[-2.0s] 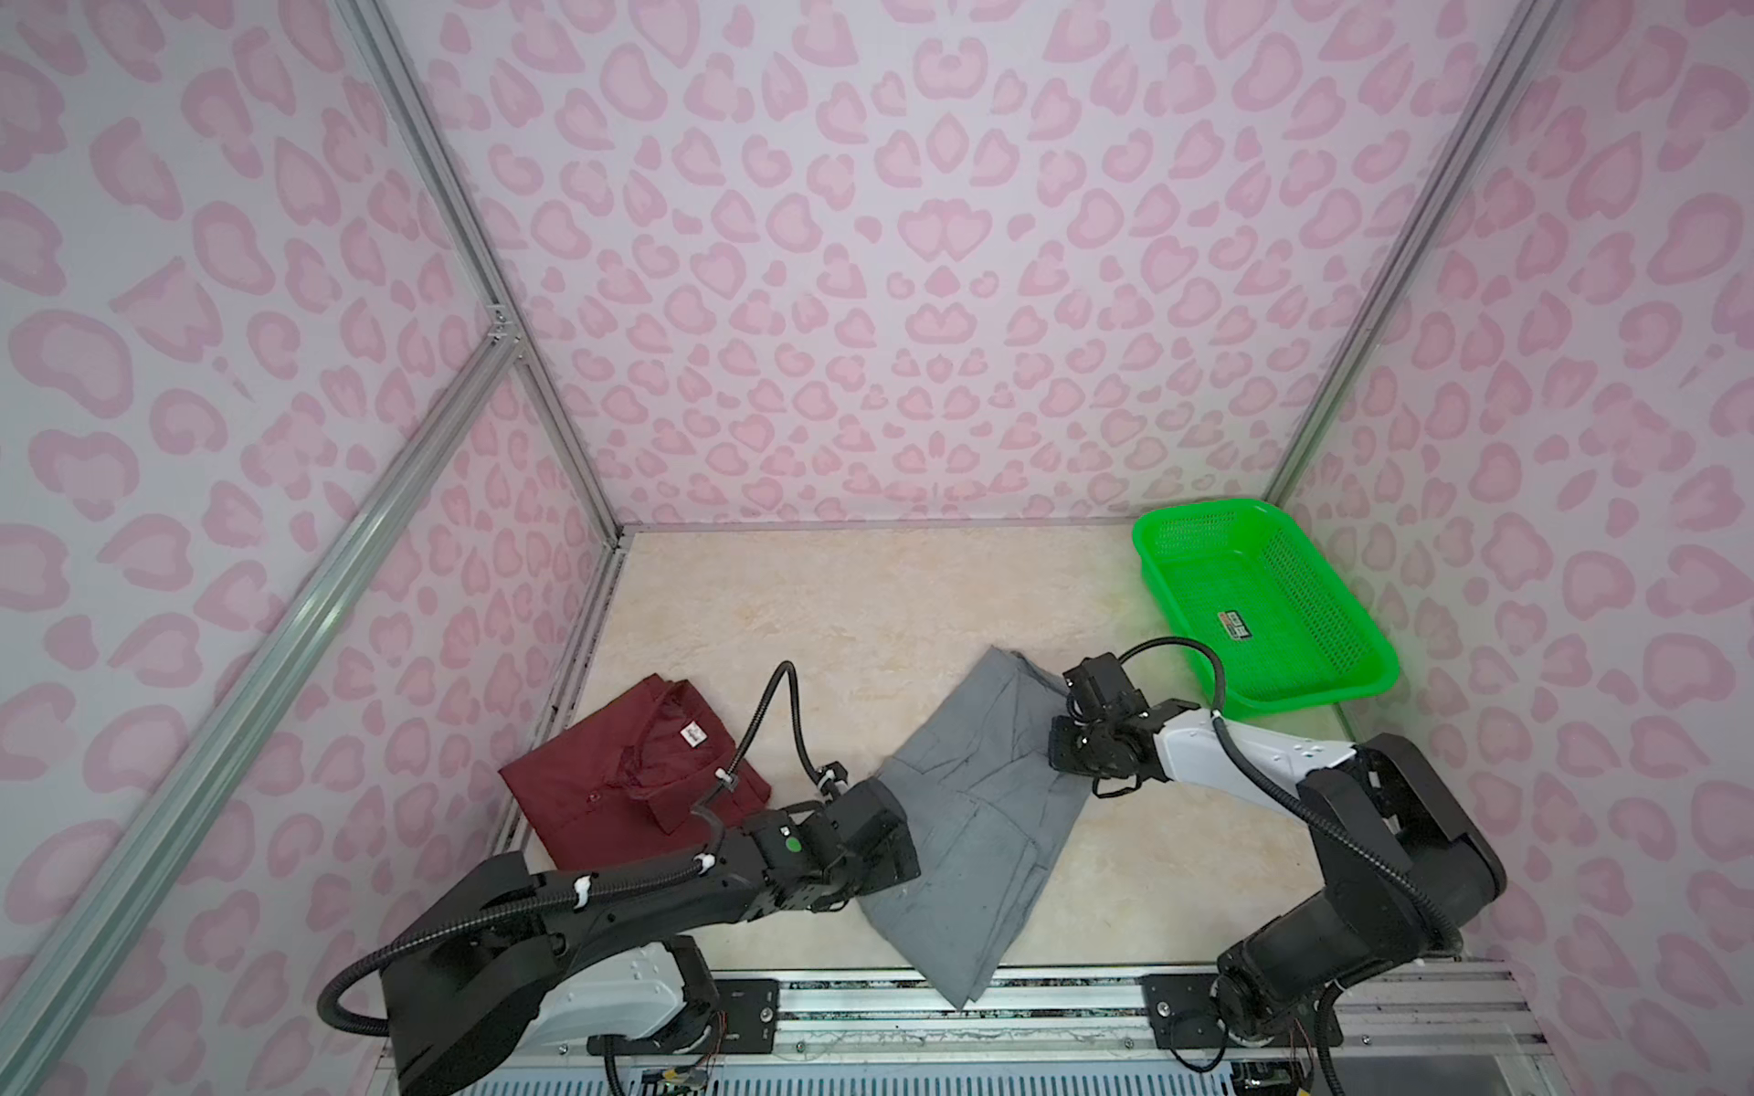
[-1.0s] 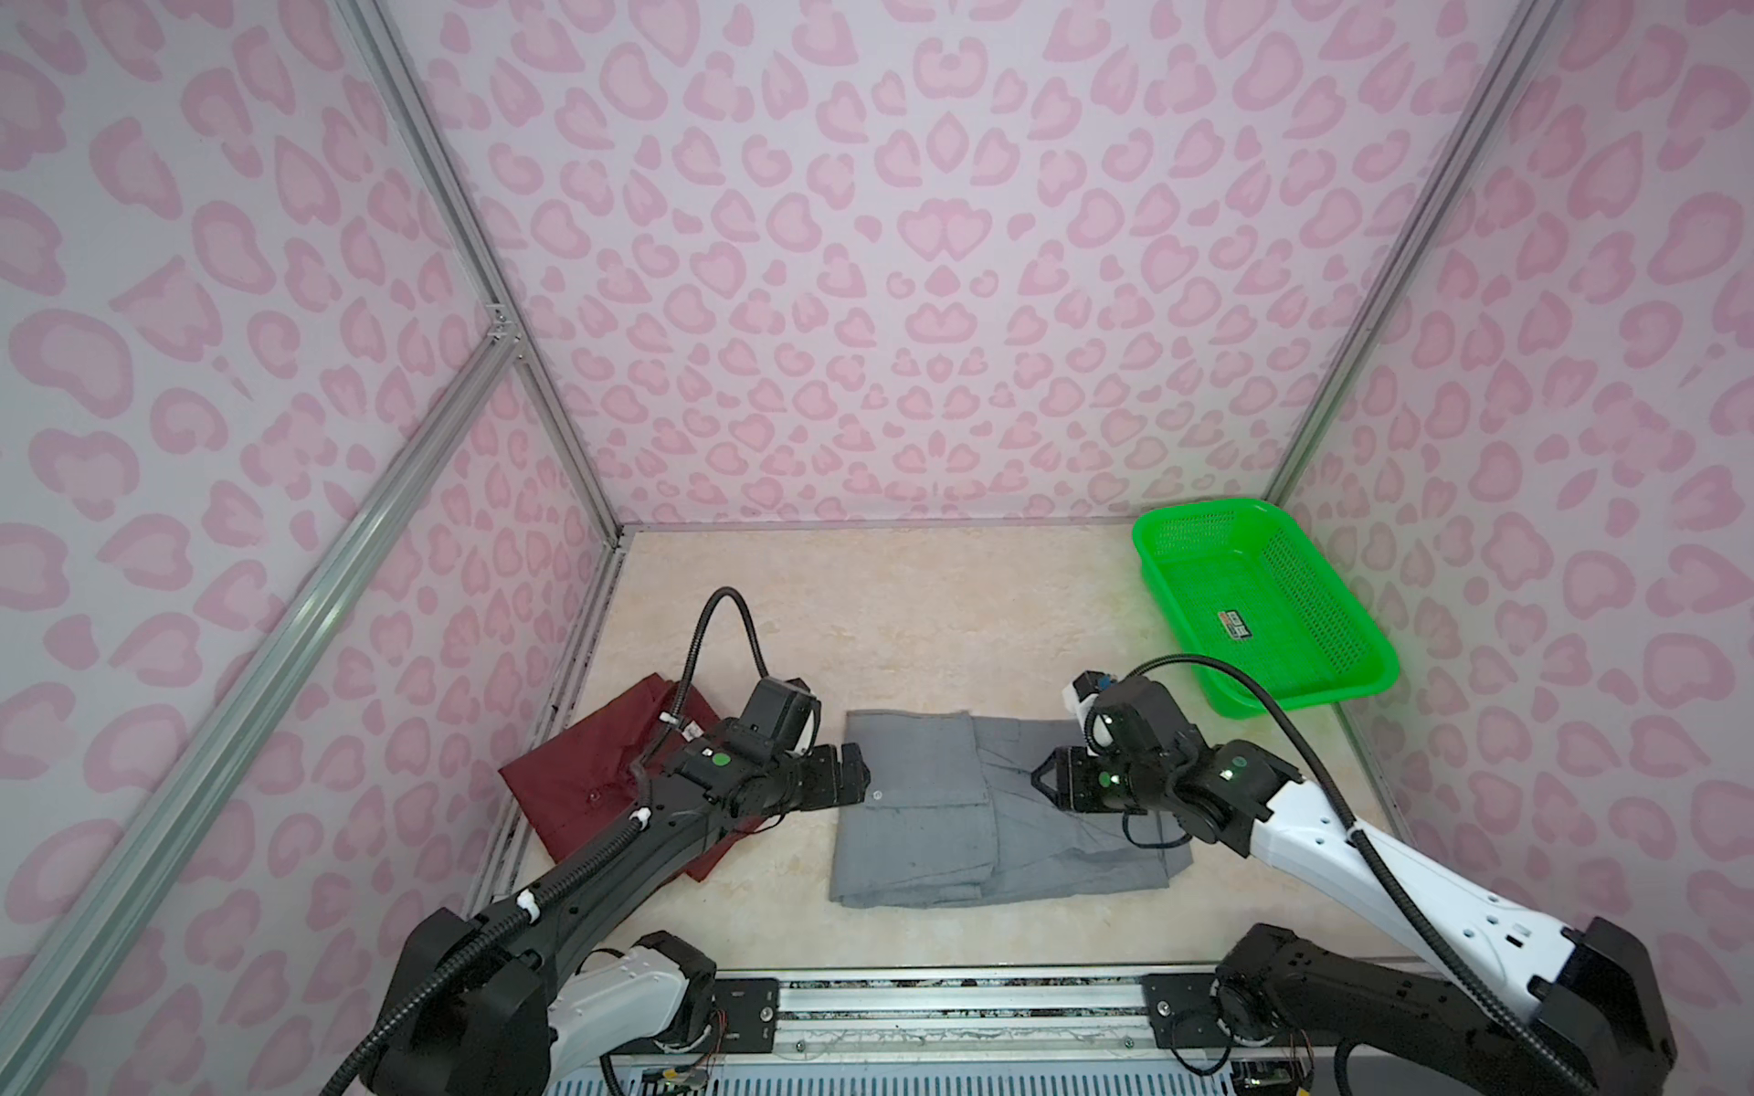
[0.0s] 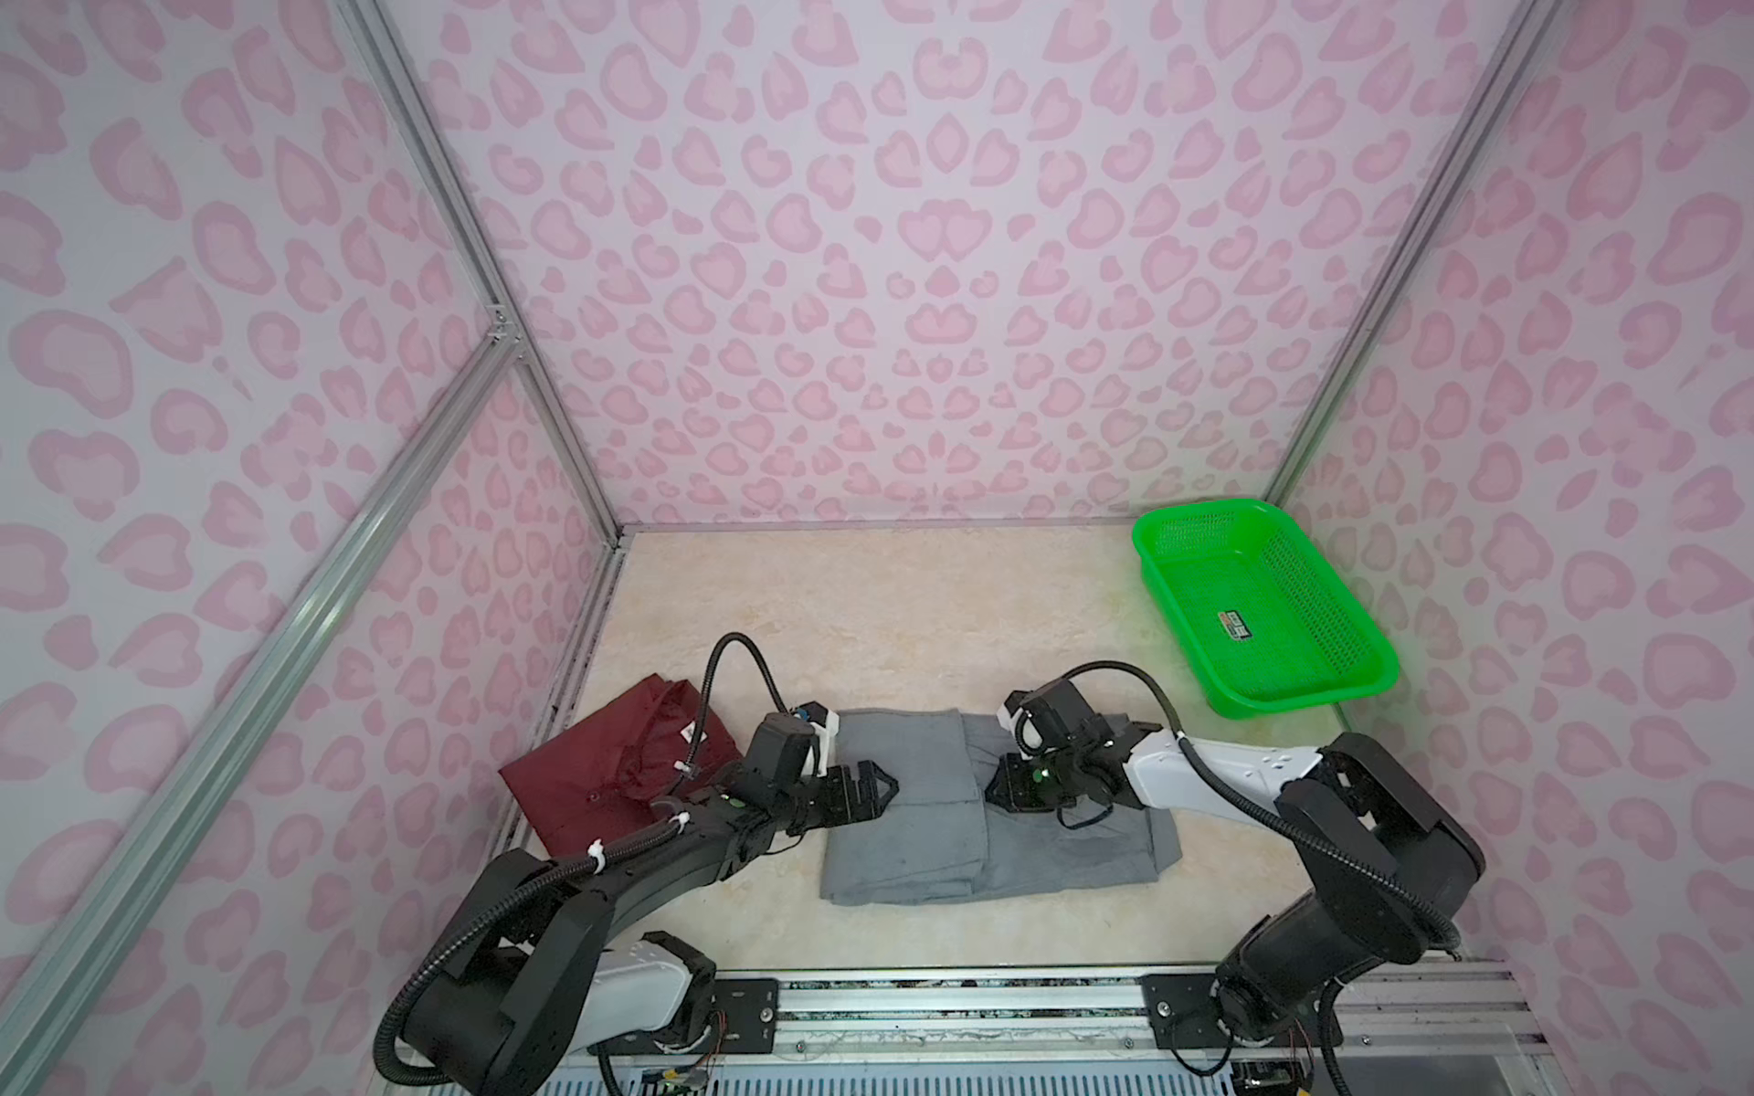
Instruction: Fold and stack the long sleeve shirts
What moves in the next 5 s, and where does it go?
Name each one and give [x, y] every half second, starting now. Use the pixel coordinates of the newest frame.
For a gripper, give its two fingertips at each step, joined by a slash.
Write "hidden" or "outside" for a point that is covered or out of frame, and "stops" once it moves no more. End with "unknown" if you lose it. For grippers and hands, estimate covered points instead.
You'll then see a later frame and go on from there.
grey long sleeve shirt: [995, 808] [992, 811] [990, 813] [987, 812] [971, 811] [949, 814] [925, 817] stops
robot's left gripper: [841, 808]/[894, 797] [838, 822]/[882, 811] [810, 834]/[866, 815] [838, 822]/[888, 808] [846, 824]/[871, 816] [838, 825]/[845, 824] [816, 807]/[824, 806] [817, 776]/[824, 777] [842, 773]/[850, 774] stops
robot's right gripper: [987, 797]/[998, 797] [978, 792]/[986, 792] [978, 785]/[987, 784] [979, 807]/[988, 806] [962, 801]/[969, 801] [944, 809]/[951, 808] [912, 819]/[919, 818] [865, 822]/[871, 821] [840, 825]/[846, 825] [861, 828]/[874, 828] [942, 781]/[960, 784]

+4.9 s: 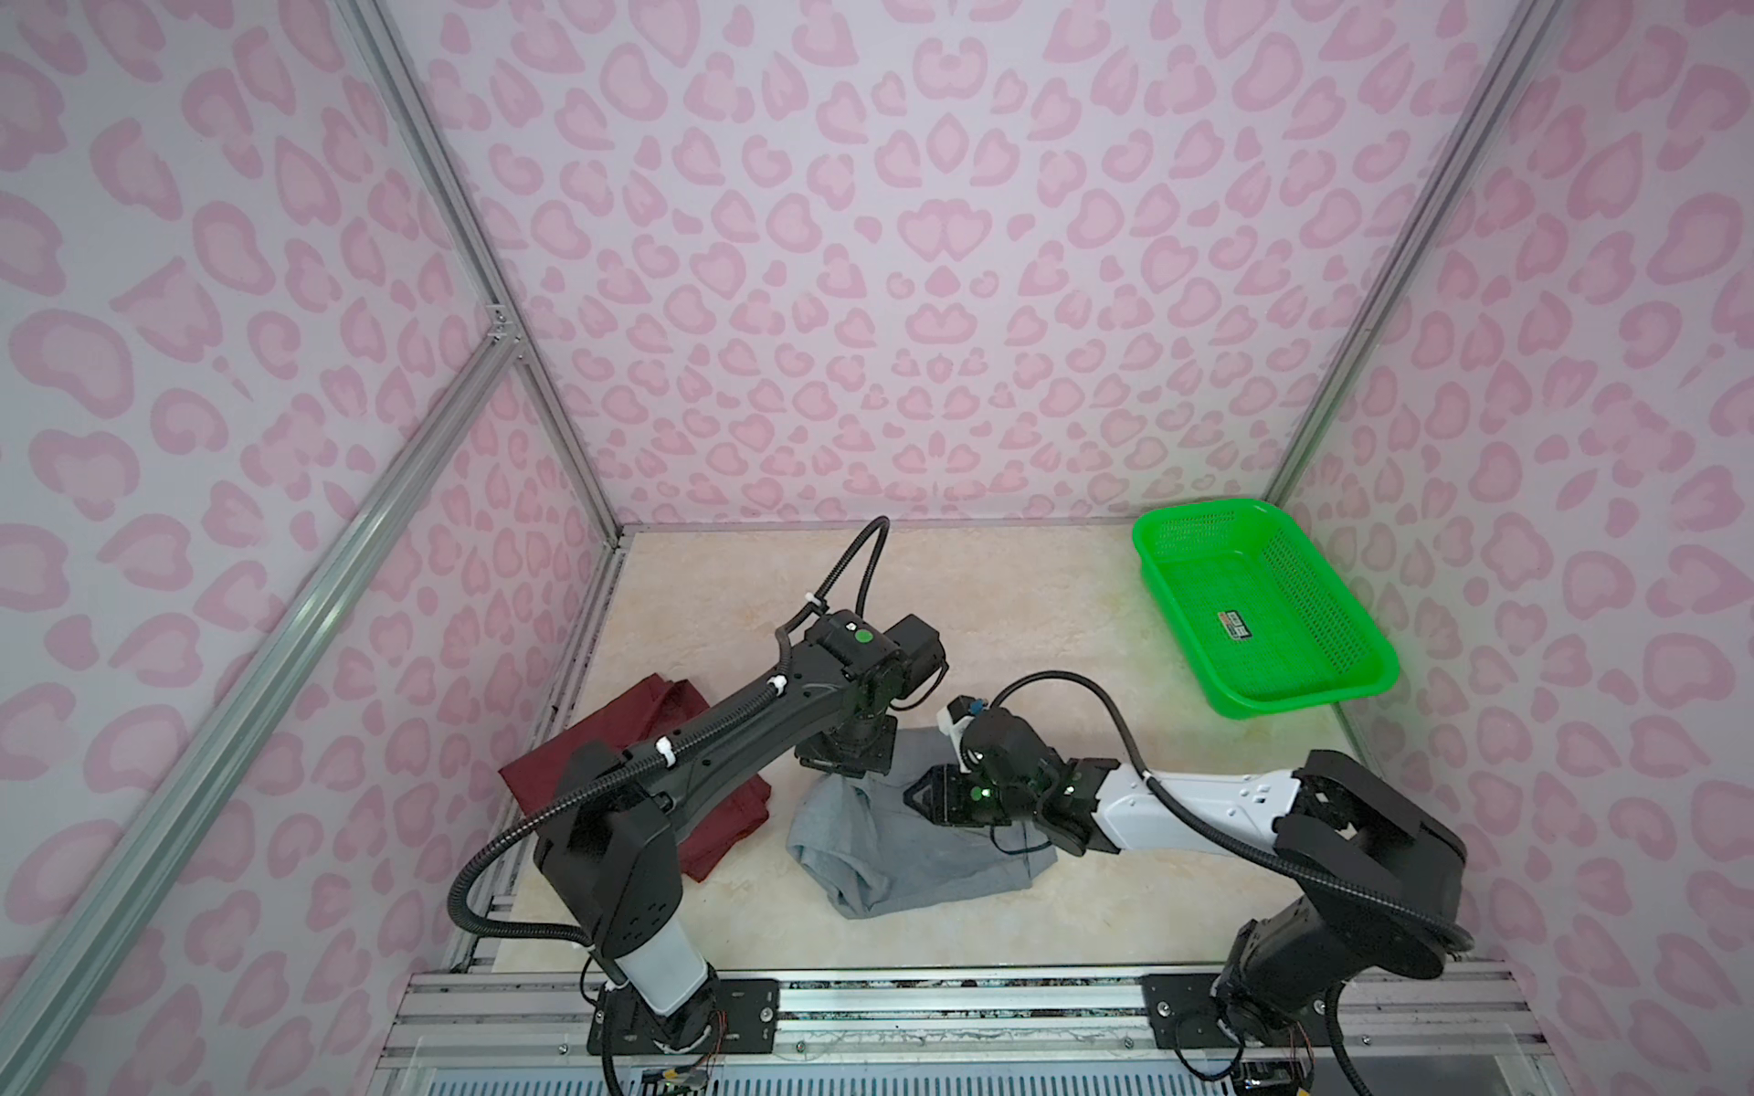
grey long sleeve shirt: [918, 819] [928, 813] [942, 809] [952, 802] [956, 804] [956, 806] [954, 808] [958, 810] stops
robot's left gripper: [835, 767]/[843, 769] [839, 760]/[846, 762] [864, 750]/[870, 754] [901, 759]/[907, 763] [943, 762]/[968, 779] [981, 726]/[1034, 747] [860, 736]/[919, 749] [887, 775]/[941, 784] [921, 808]/[973, 821] [970, 805]/[1023, 817] [961, 842]/[1012, 856]
robot's right gripper: [906, 797]/[923, 798] [1040, 787]/[1059, 793] [1030, 796]/[1048, 802] [1024, 798]/[1041, 803] [1022, 799]/[1040, 804] [1033, 793]/[1057, 800] [993, 746]/[1006, 748] [980, 730]/[989, 733] [998, 715]/[1028, 723] [1056, 780]/[1109, 797] [1035, 806]/[1073, 815]

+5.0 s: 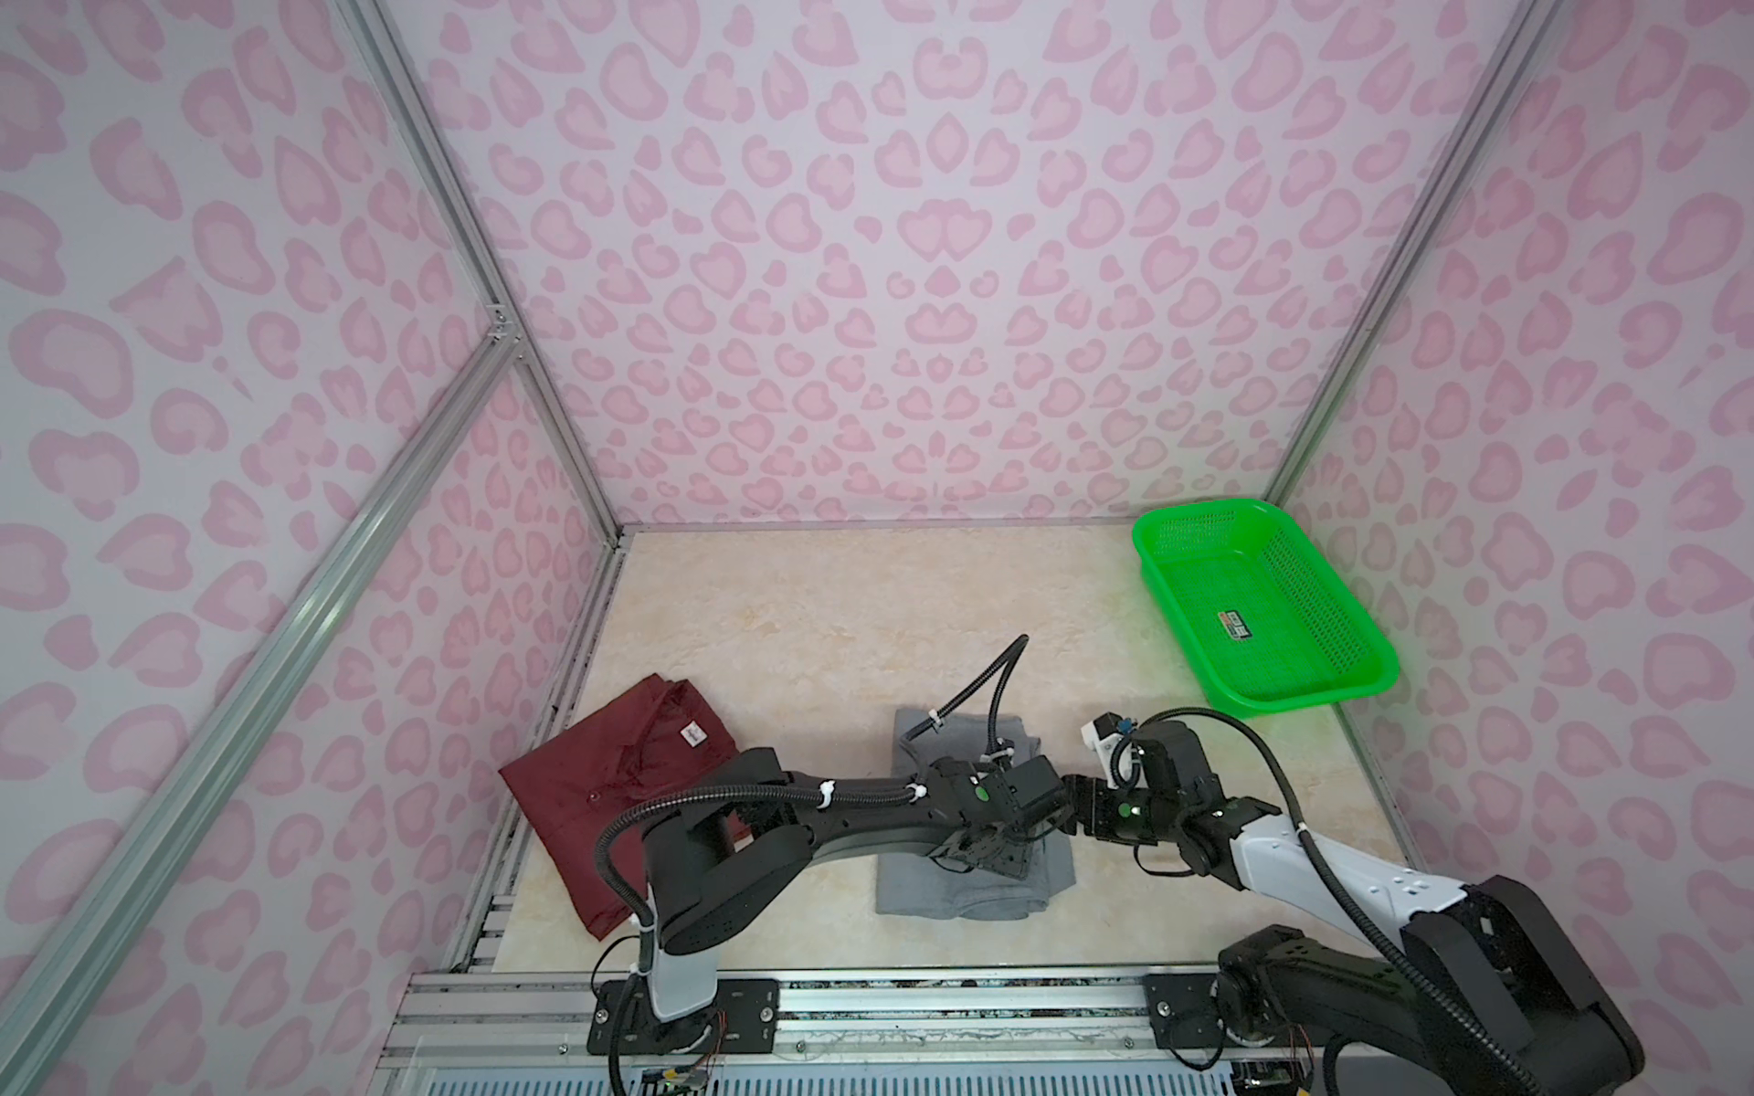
grey long sleeve shirt: [970, 817] [970, 817] [968, 819] [946, 838] [943, 844] [940, 850] [938, 854] [940, 848] [988, 818] [1119, 769] [1098, 803]
robot's left gripper: [960, 843]/[1012, 857] [961, 843]/[1010, 857] [955, 845]/[1005, 859] [940, 857]/[990, 874] [928, 867]/[978, 885] [933, 874]/[982, 894] [937, 875]/[985, 896] [940, 874]/[992, 898] [903, 782]/[967, 797] [859, 754]/[921, 763] [830, 785]/[886, 792]
robot's right gripper: [1032, 806]/[1070, 815] [1017, 807]/[1040, 812] [1034, 800]/[1072, 812] [1010, 854]/[1038, 862] [1032, 877]/[1058, 891] [999, 869]/[1017, 880] [993, 846]/[1007, 851] [994, 833]/[996, 834] [1038, 810]/[1040, 811] [1129, 751]/[1132, 751] [1103, 741]/[1106, 739]

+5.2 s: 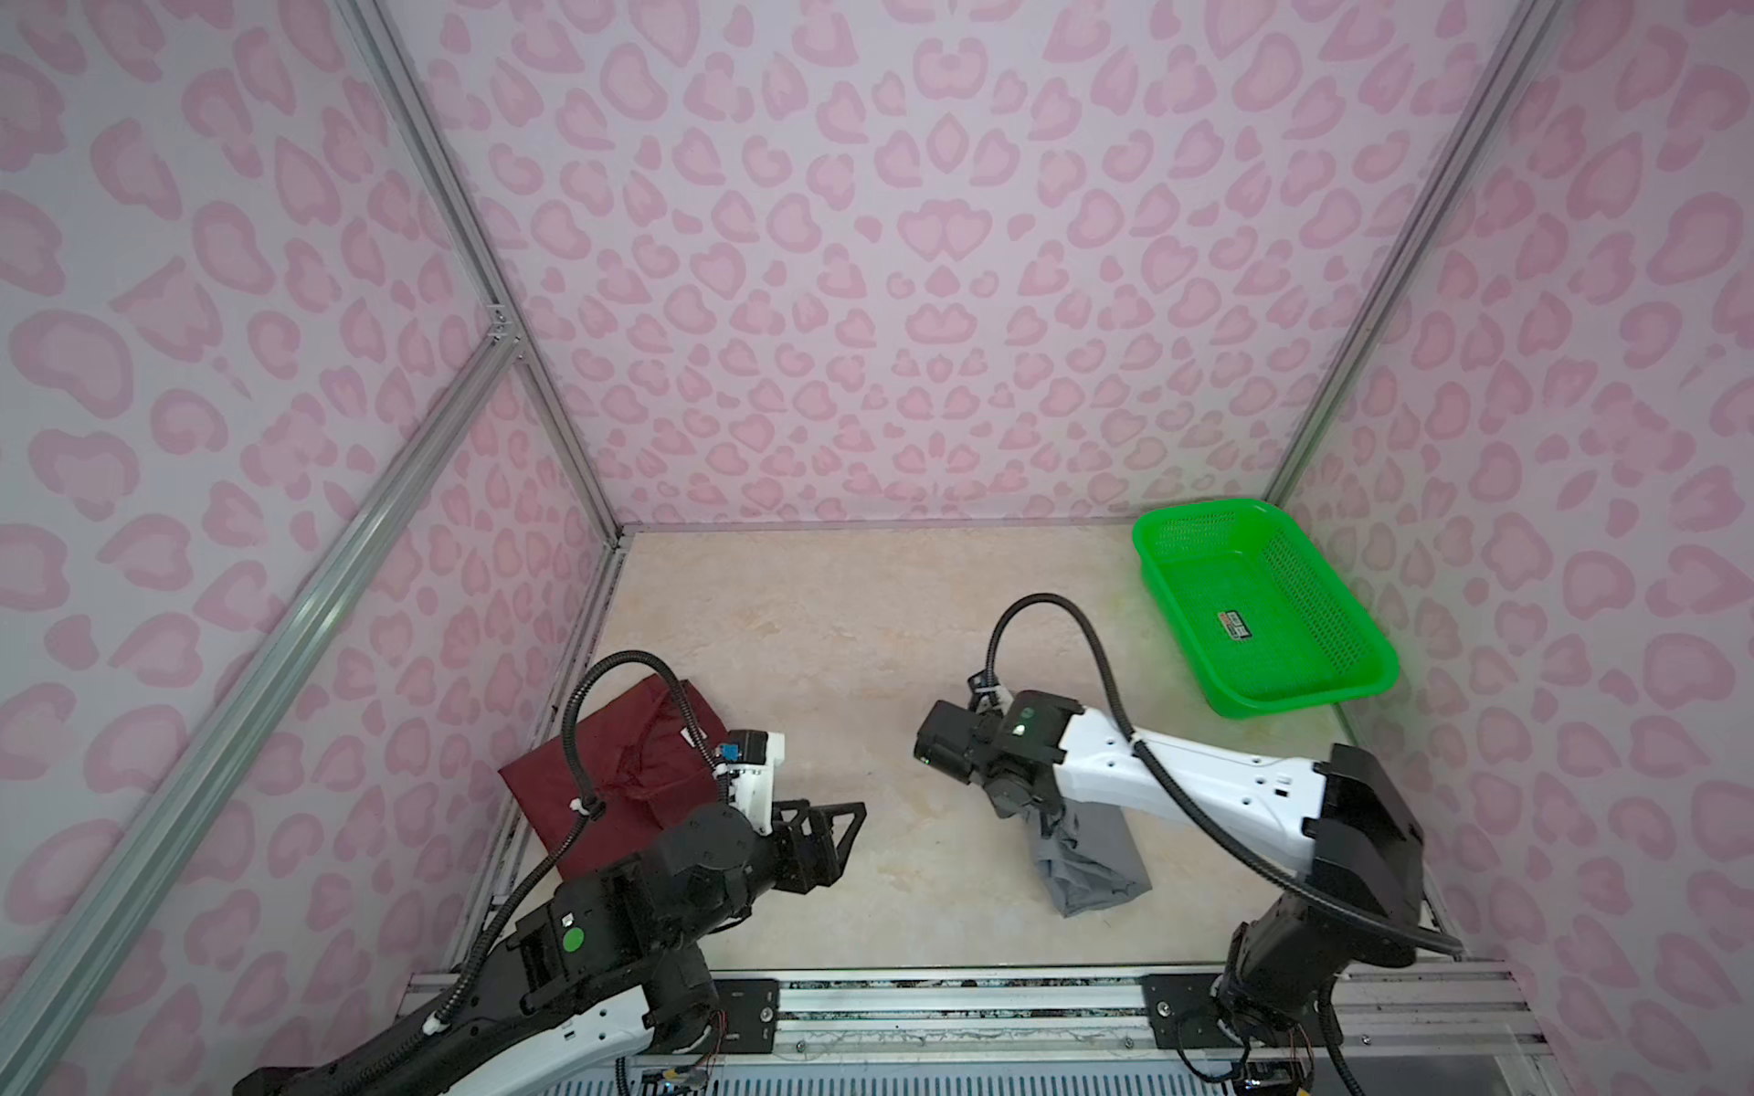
grey long sleeve shirt: [1077, 822] [962, 819] [956, 813] [951, 811] [929, 811] [910, 808] [910, 806] [914, 810] [920, 817] stops
robot's left gripper: [812, 805]/[863, 809] [760, 830]/[811, 824] [779, 842]/[834, 834] [804, 861]/[857, 851] [825, 838]/[876, 824] [831, 698]/[881, 682] [802, 808]/[852, 790] [822, 887]/[834, 882] [799, 862]/[828, 848] [795, 858]/[852, 836] [831, 860]/[868, 848]
robot's right gripper: [1034, 764]/[1037, 762] [871, 828]/[912, 807] [881, 809]/[935, 785] [1043, 808]/[1083, 805] [1003, 889]/[1033, 884] [865, 916]/[906, 897] [962, 813]/[1009, 799] [965, 829]/[997, 817] [977, 872]/[1018, 862] [1008, 823]/[1055, 824] [973, 830]/[1004, 828]

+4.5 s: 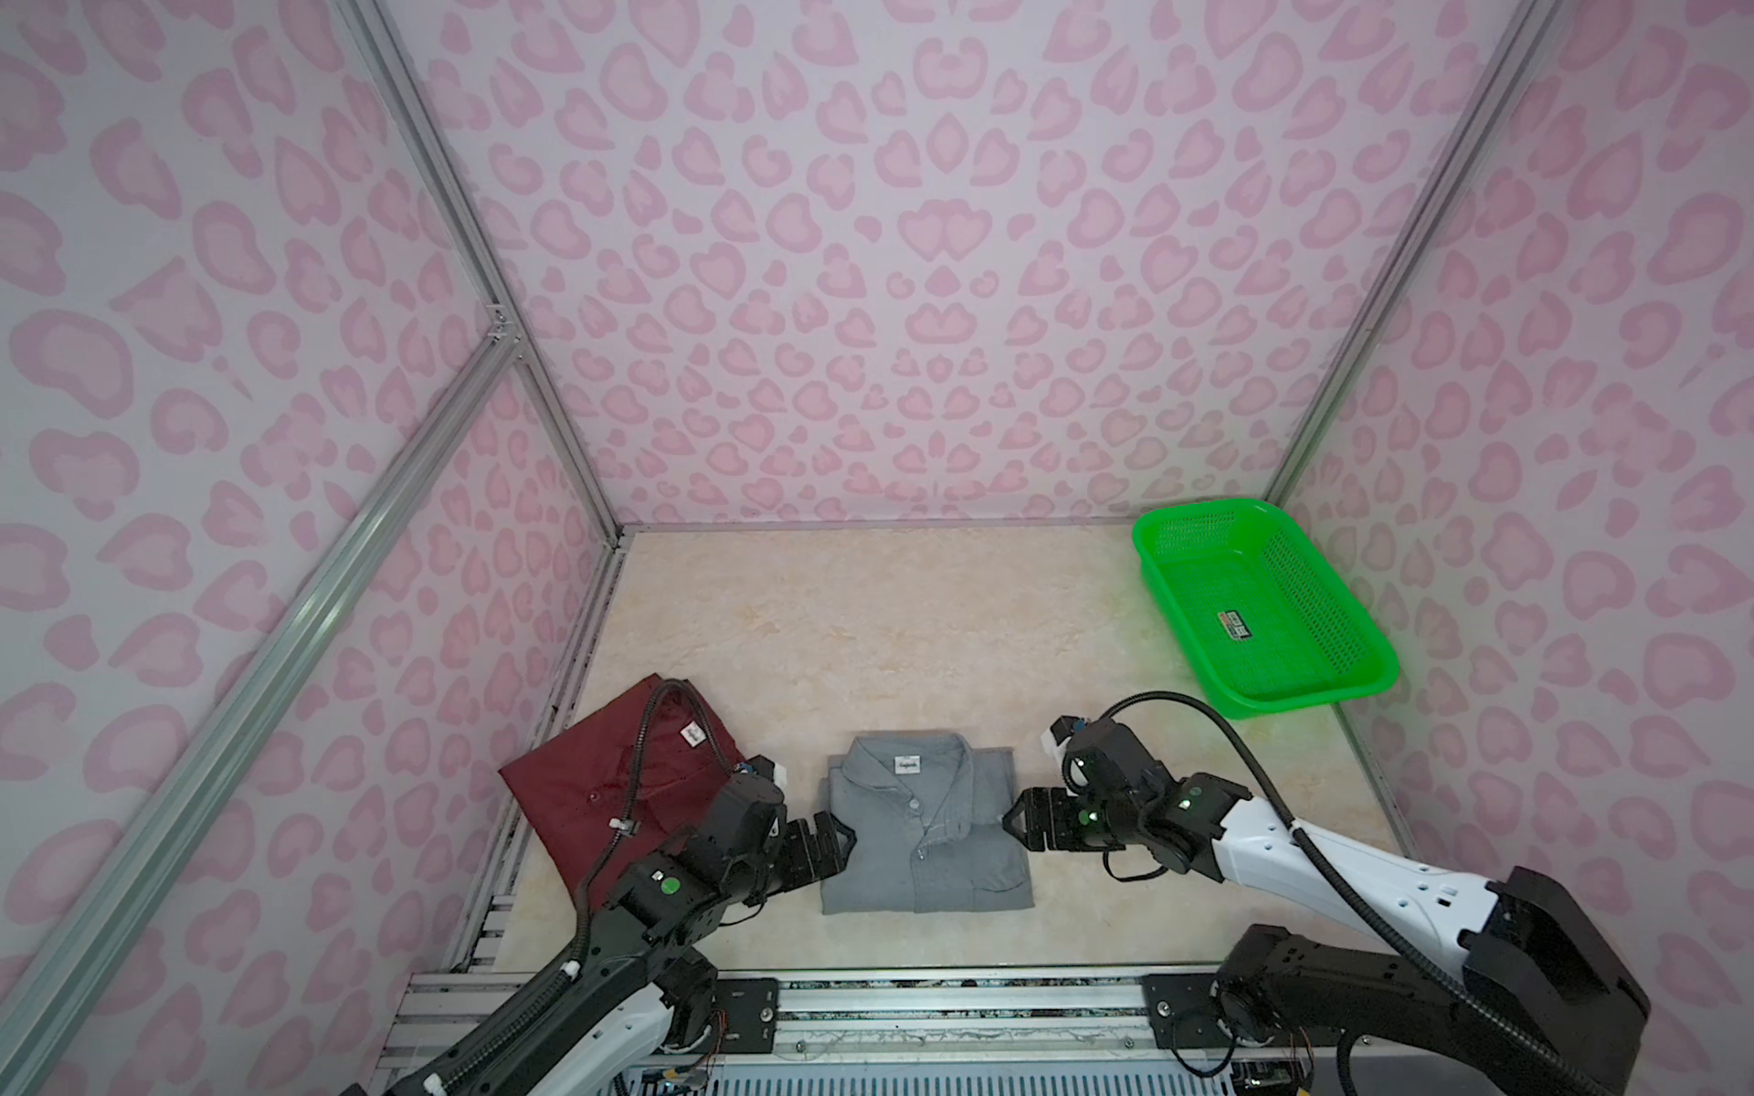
grey long sleeve shirt: [926, 825] [916, 828] [896, 814] [758, 743] [663, 758] [655, 772] [644, 792] [633, 814] stops
robot's left gripper: [796, 860]/[854, 838] [834, 858]/[867, 848] [843, 821]/[847, 819] [687, 726]/[694, 723] [585, 768]/[591, 763] [573, 767]/[579, 763] [568, 757]/[576, 754] [520, 712]/[592, 661] [560, 709]/[629, 660] [641, 726]/[711, 698] [656, 711]/[724, 692]
robot's right gripper: [1005, 824]/[1051, 825] [969, 831]/[999, 829] [928, 831]/[932, 830] [773, 760]/[778, 759] [684, 785]/[689, 783] [675, 807]/[680, 806] [654, 814]/[659, 814] [653, 835]/[672, 835] [660, 788]/[725, 782] [916, 670]/[990, 654] [1185, 682]/[1262, 698]

